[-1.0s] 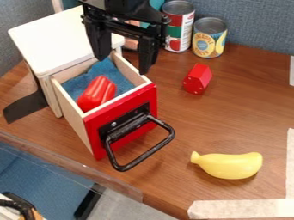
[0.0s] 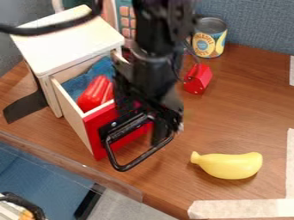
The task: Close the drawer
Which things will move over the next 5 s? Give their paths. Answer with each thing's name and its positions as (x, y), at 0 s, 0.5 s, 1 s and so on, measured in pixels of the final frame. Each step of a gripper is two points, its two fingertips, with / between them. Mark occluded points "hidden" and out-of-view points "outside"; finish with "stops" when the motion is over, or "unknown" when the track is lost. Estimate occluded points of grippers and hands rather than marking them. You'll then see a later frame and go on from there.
wooden drawer with red front: (107, 107) (107, 107) (107, 107) (107, 106) (100, 99) (86, 84) (80, 77) (77, 72) stops
black robot gripper: (122, 116)/(157, 144) (142, 137)/(172, 171) (153, 162)/(181, 197) (153, 171)/(180, 203) (136, 168)/(162, 192) (106, 158)/(132, 176) (94, 146)/(120, 163) (87, 131)/(113, 147) (83, 120)/(112, 137) (83, 109)/(113, 125) (83, 102)/(113, 118)

